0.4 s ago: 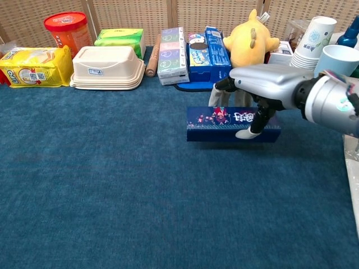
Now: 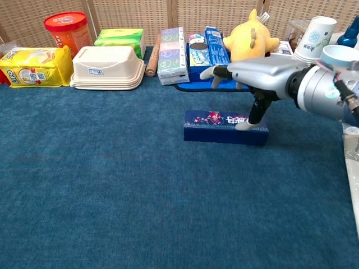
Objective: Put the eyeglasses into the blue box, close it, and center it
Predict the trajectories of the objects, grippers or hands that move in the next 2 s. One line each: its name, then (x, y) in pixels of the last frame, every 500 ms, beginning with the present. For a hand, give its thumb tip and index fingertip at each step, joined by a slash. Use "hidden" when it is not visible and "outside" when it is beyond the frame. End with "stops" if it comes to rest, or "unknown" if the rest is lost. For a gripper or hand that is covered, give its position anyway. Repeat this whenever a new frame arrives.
five-fingered robot hand: (237, 127)/(201, 77) (280, 101)/(246, 49) outside outside outside

